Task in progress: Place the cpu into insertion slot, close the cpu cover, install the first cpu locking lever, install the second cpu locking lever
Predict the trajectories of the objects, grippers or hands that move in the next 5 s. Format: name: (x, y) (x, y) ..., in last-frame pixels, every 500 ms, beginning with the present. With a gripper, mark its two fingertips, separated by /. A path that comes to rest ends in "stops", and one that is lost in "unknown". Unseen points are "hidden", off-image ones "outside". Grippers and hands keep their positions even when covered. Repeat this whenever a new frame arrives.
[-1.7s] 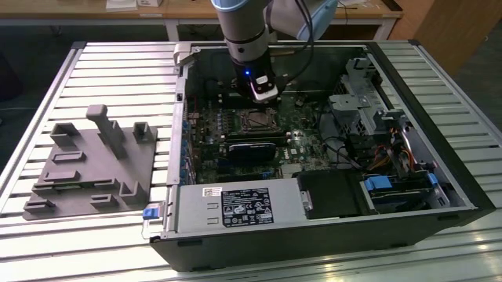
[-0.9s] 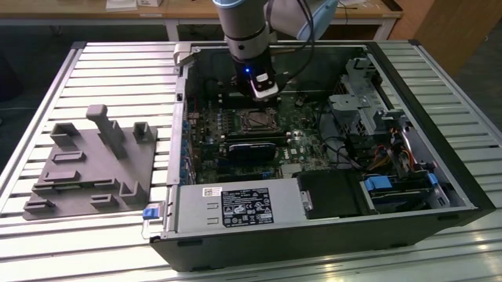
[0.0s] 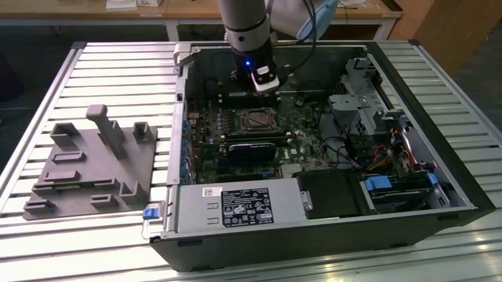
gripper: (264, 104)/(264, 104) (264, 104)/(264, 104) (263, 106)/(263, 106) (262, 109)/(262, 109) (260, 113)/(260, 113) (259, 116)/(259, 116) (259, 120)/(259, 120) (259, 122)/(259, 122) (259, 122)/(259, 122) (259, 120)/(259, 120) (260, 116)/(260, 116)

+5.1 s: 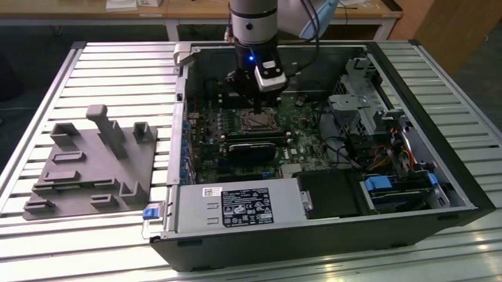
gripper: (260, 116)/(260, 116) (260, 114)/(260, 114) (260, 113)/(260, 113) (260, 113)/(260, 113) (260, 114)/(260, 114) (261, 117)/(261, 117) (262, 121)/(261, 121) (262, 122)/(262, 122) (262, 124)/(262, 124) stops

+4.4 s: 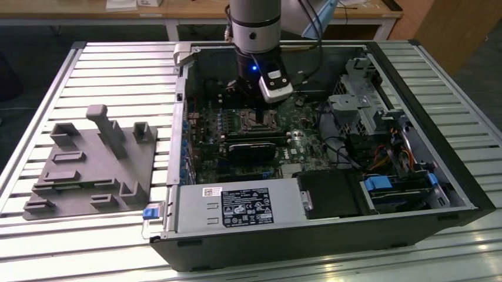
gripper: (262, 125)/(262, 125) (261, 126)/(261, 126) (258, 128)/(258, 128) (256, 130)/(255, 130) (254, 132)/(254, 132) (253, 133)/(253, 133) (251, 134)/(251, 134) stops

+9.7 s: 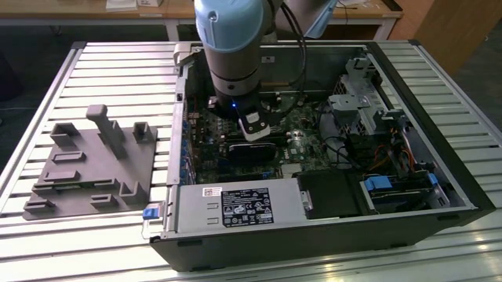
gripper: (244, 130)/(244, 130) (244, 127)/(244, 127) (244, 128)/(244, 128) (245, 130)/(245, 130) (248, 130)/(247, 130) (256, 130)/(256, 130) (262, 129)/(261, 129) (262, 127)/(262, 127) (263, 126)/(262, 126) (262, 122)/(262, 122) (262, 119)/(262, 119)

